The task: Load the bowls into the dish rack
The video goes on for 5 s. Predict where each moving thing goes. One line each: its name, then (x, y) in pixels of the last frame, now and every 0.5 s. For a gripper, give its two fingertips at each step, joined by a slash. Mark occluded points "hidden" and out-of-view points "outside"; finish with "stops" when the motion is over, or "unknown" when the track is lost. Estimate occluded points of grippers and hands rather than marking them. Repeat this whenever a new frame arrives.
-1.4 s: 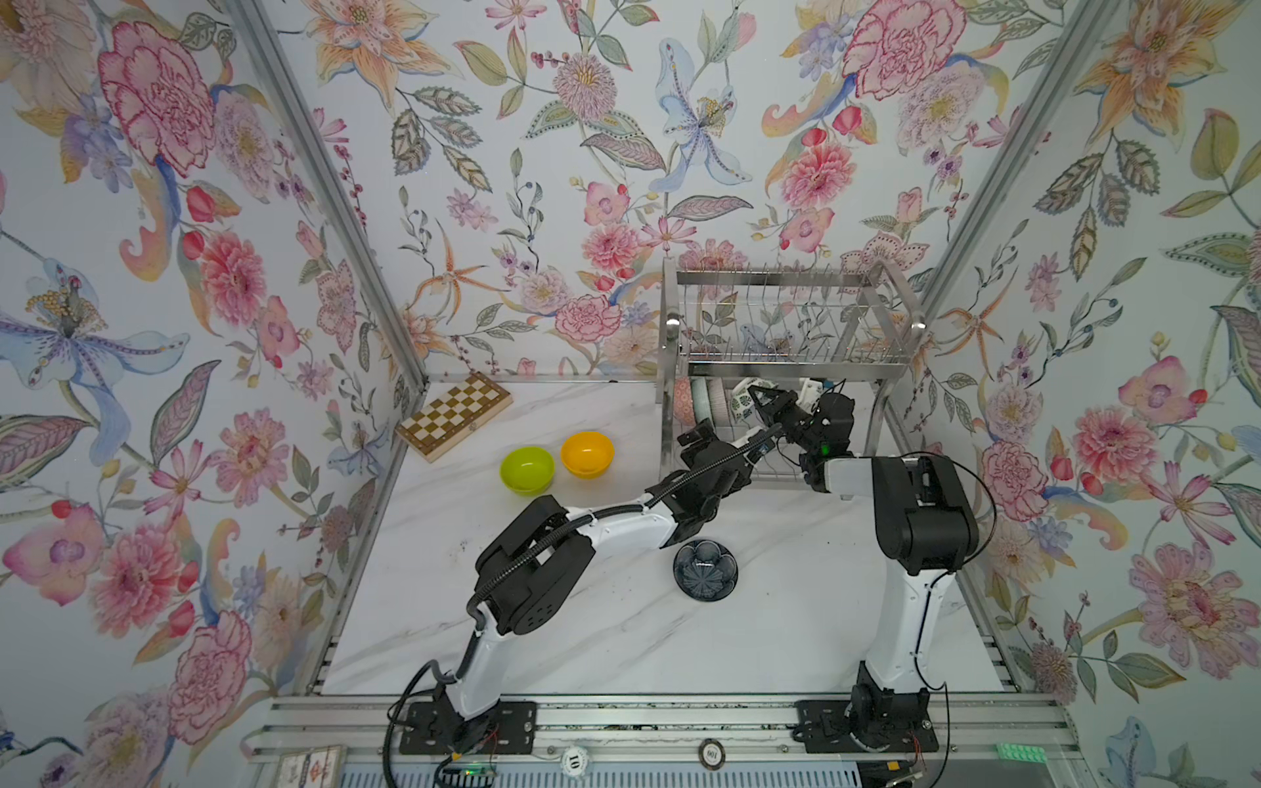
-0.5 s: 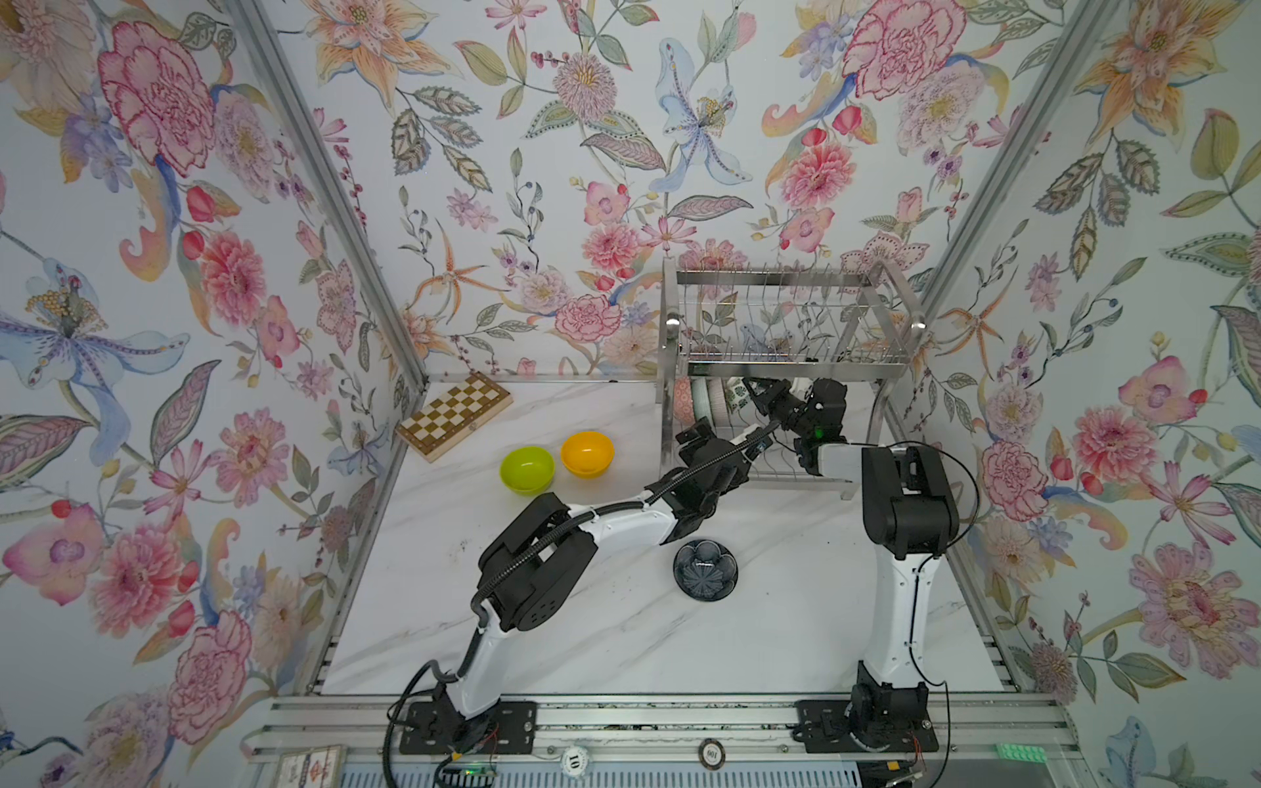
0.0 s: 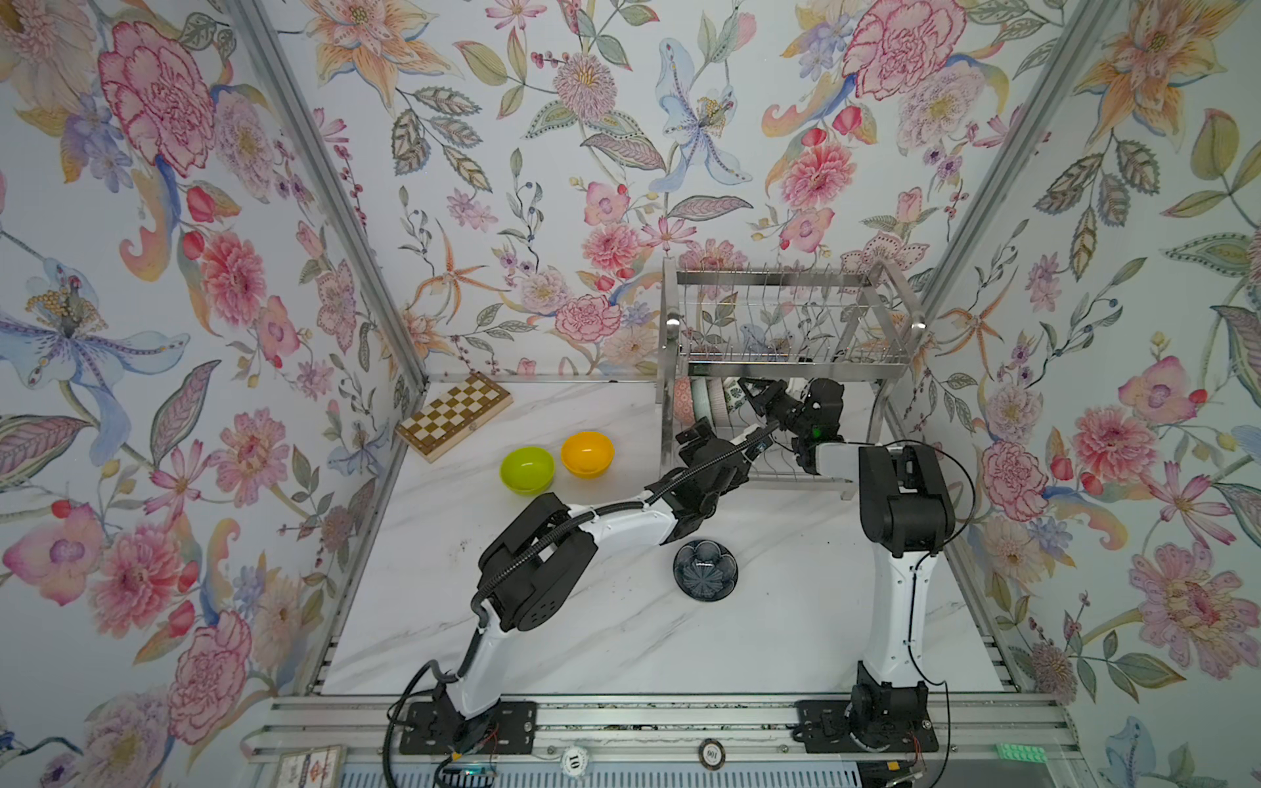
robot's left gripper: (703, 418)/(731, 455) (703, 419)/(731, 455) (703, 419)/(731, 455) (703, 419)/(731, 455) (702, 420)/(731, 456) (701, 422)/(729, 458) (701, 423)/(729, 459) (700, 425)/(728, 461) (696, 428)/(726, 463) (681, 433)/(717, 465) (659, 455)/(704, 483)
robot's right gripper: (740, 380)/(741, 381) (737, 384)/(737, 385) (736, 382)/(736, 383) (736, 382)/(737, 384) (737, 382)/(738, 384) (737, 382)/(738, 385) (736, 377)/(738, 381) (736, 375)/(737, 380) (737, 378)/(739, 383) (743, 393)/(745, 400) (747, 409)/(757, 426)

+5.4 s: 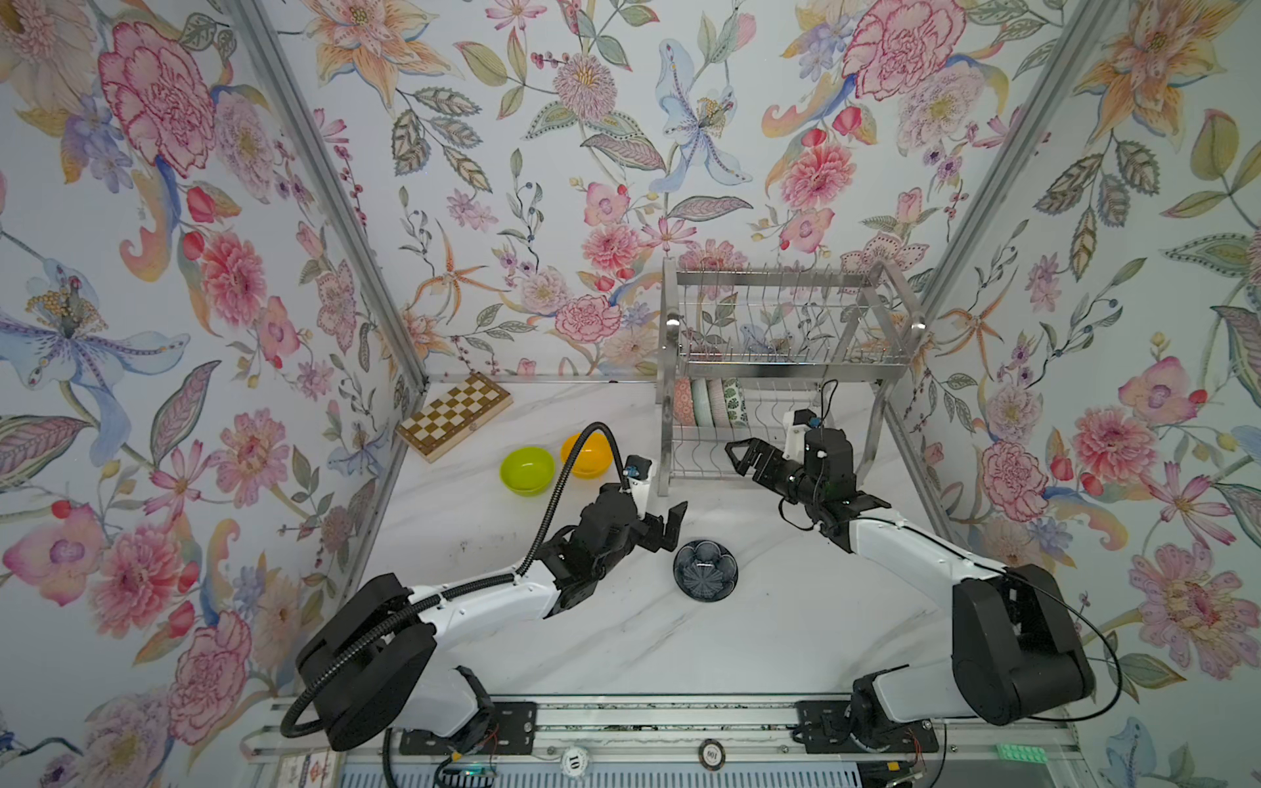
dark blue patterned bowl: (705, 569) (705, 569) (705, 569) (705, 569) (707, 573) (709, 573) (702, 560) (712, 523) (724, 484) (731, 460) (733, 456)
robot's left gripper: (639, 486)/(686, 505) (653, 532)/(686, 537) (671, 554)/(693, 557) (677, 561)/(692, 565) (680, 562)/(687, 565) (682, 561)/(686, 563) (676, 547)/(680, 549) (675, 496)/(679, 497) (692, 456)/(697, 457) (699, 448)/(703, 450) (701, 442)/(705, 444)
robot's right gripper: (728, 446)/(759, 463) (729, 513)/(772, 522) (731, 514)/(775, 522) (732, 513)/(777, 519) (736, 507)/(782, 514) (749, 497)/(796, 506) (760, 481)/(806, 496) (765, 464)/(798, 494) (796, 426)/(801, 469) (769, 409)/(758, 453) (761, 406)/(742, 444)

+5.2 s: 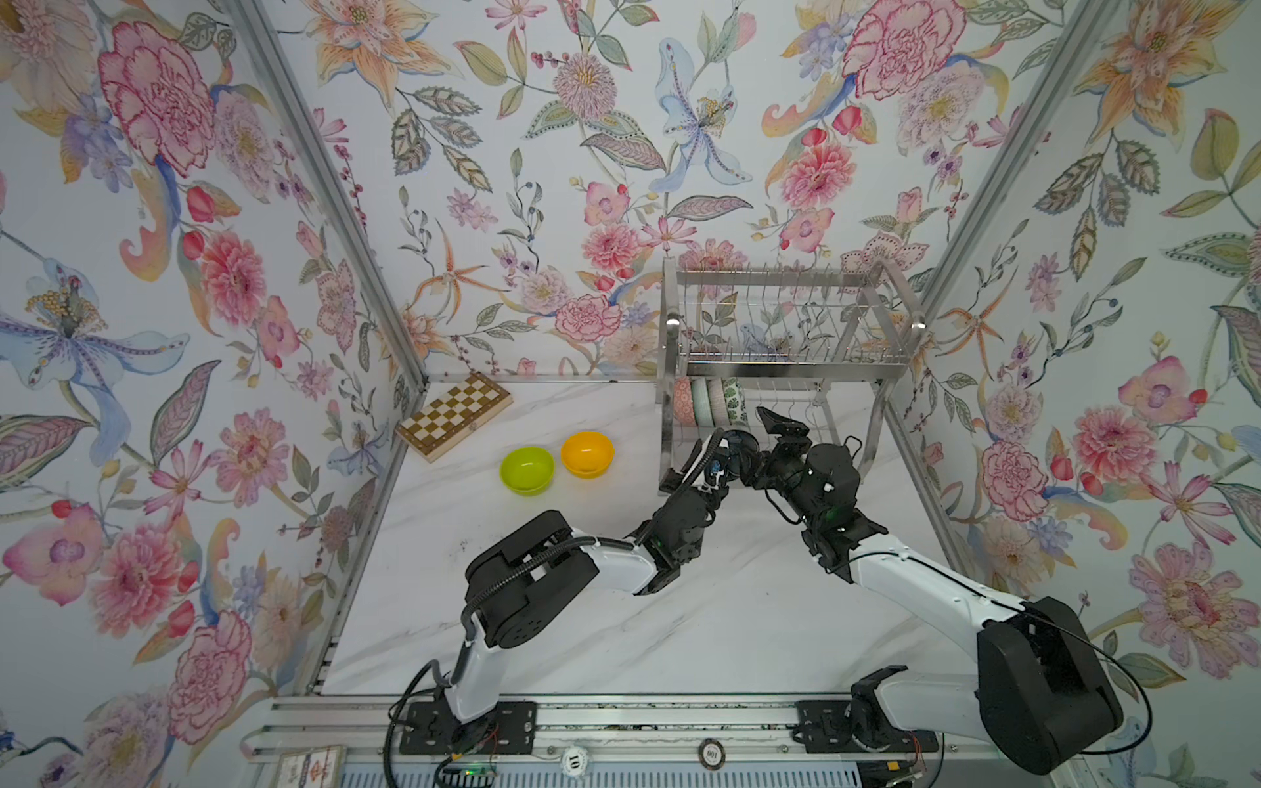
dark blue patterned bowl: (733, 455) (729, 453) (723, 440) (721, 435) (722, 431) (731, 432) (747, 434) (761, 425) (765, 413) (766, 401) (763, 401)
robot's left gripper: (701, 442)/(705, 443) (702, 439)/(706, 440) (698, 435)/(702, 437) (689, 434)/(693, 435) (688, 437)/(710, 444) (673, 442)/(721, 458) (675, 448)/(725, 471) (679, 444)/(729, 468) (693, 426)/(741, 453) (687, 436)/(726, 470) (693, 435)/(729, 472)
robot's right gripper: (760, 409)/(741, 443) (746, 416)/(732, 438) (732, 409)/(724, 421) (726, 410)/(723, 413) (738, 414)/(736, 416) (750, 416)/(748, 418) (762, 414)/(760, 416) (771, 412)/(770, 415) (769, 394)/(769, 396) (771, 383)/(771, 385) (766, 384)/(767, 385)

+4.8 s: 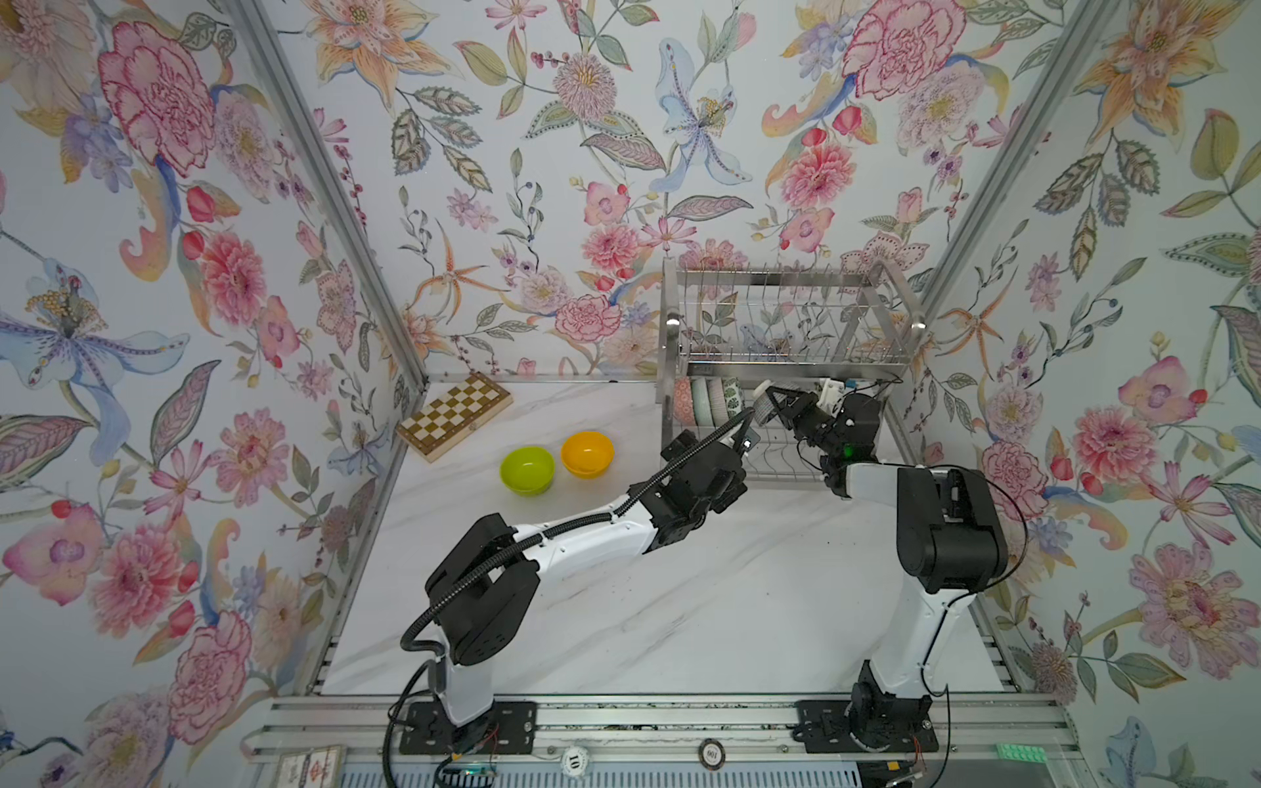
robot's left gripper: (692, 435)/(730, 472) (693, 434)/(730, 471) (692, 434)/(729, 470) (692, 434)/(729, 470) (692, 434)/(729, 471) (692, 434)/(729, 471) (692, 434)/(729, 471) (692, 434)/(729, 470) (692, 434)/(729, 470) (691, 440)/(730, 475) (666, 451)/(710, 481)
robot's right gripper: (768, 388)/(769, 390) (761, 384)/(762, 385) (757, 384)/(757, 385) (754, 384)/(754, 385) (754, 383)/(754, 384) (753, 383)/(753, 385) (753, 385)/(753, 387) (754, 384)/(755, 387) (755, 384)/(756, 388) (768, 393)/(769, 399) (758, 410)/(762, 419)

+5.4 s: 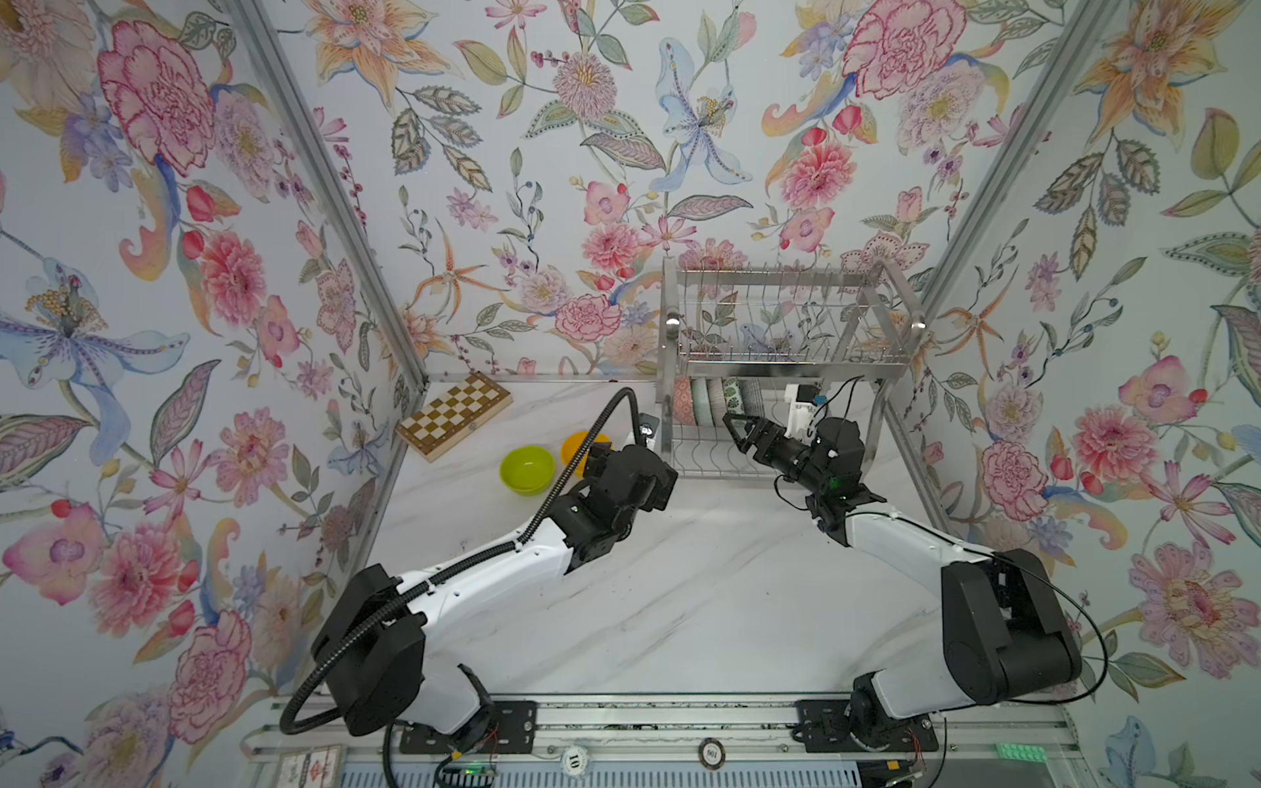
lime green bowl: (526, 469) (526, 469) (526, 469) (526, 469) (526, 469) (526, 469) (523, 474) (542, 474) (630, 511) (677, 528) (683, 530)
robot's left gripper: (611, 446)/(662, 465) (481, 474)/(523, 451) (485, 491)/(508, 469) (494, 492)/(509, 476) (498, 483)/(506, 475) (499, 486)/(508, 478) (502, 488)/(505, 486) (518, 480)/(521, 478) (611, 510)/(615, 510) (655, 525)/(658, 526) (649, 521)/(661, 523)
robot's right gripper: (727, 417)/(746, 426) (673, 455)/(712, 449) (620, 487)/(661, 464) (617, 492)/(658, 466) (624, 490)/(666, 466) (627, 490)/(671, 467) (629, 488)/(672, 465) (650, 471)/(696, 455) (729, 457)/(776, 462) (717, 490)/(757, 498) (698, 513)/(732, 518)

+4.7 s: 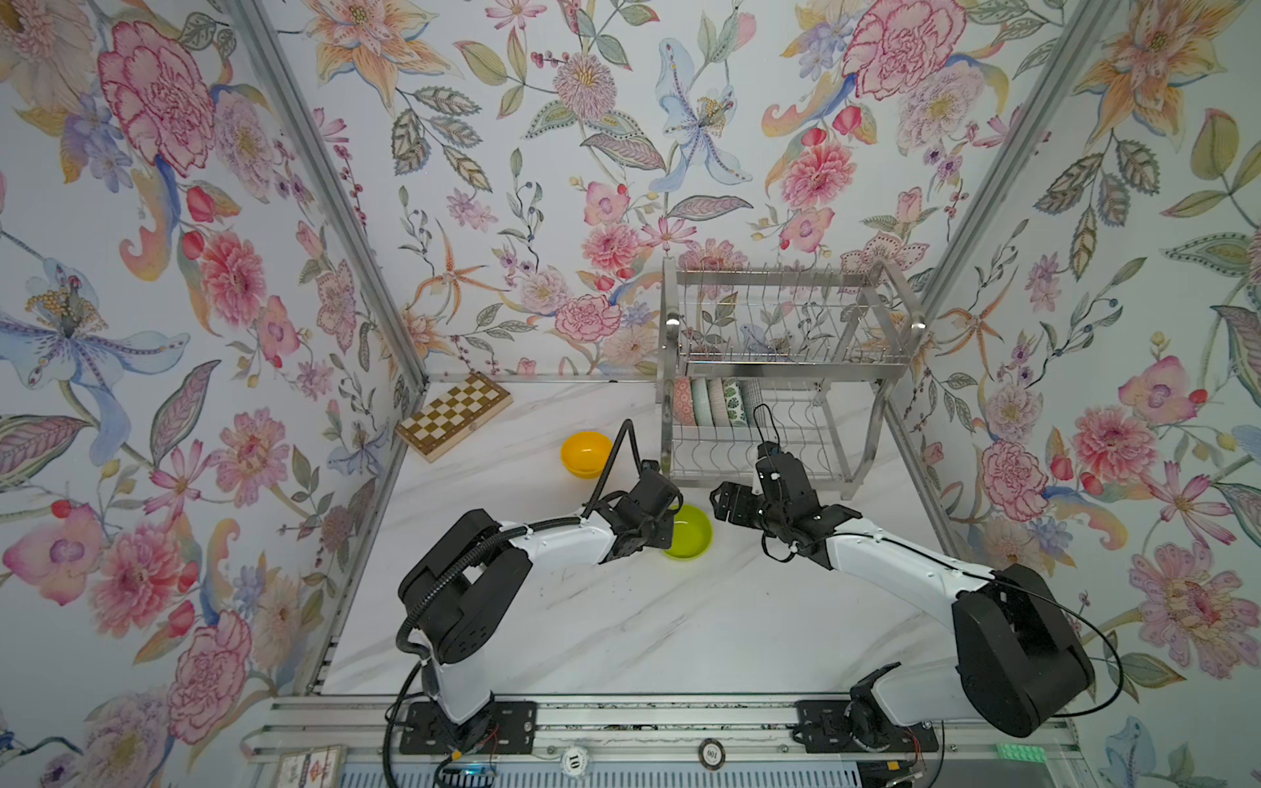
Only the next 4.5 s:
lime green bowl: (684, 530) (682, 530) (682, 530) (682, 532) (686, 503) (675, 491) (657, 490) (648, 485) (640, 481) (615, 455)
robot's left gripper: (656, 524)/(660, 524) (642, 511)/(659, 514) (581, 490)/(632, 494) (595, 518)/(640, 516) (625, 513)/(667, 514) (629, 495)/(658, 493) (637, 489)/(642, 488) (632, 486)/(637, 485) (613, 481)/(618, 480) (585, 457)/(590, 456)
robot's right gripper: (711, 496)/(748, 504) (691, 519)/(722, 523) (695, 529)/(712, 531) (700, 533)/(703, 533) (708, 493)/(711, 493) (699, 479)/(702, 479) (684, 479)/(687, 479) (677, 476)/(686, 476) (664, 477)/(691, 480) (710, 453)/(737, 477)

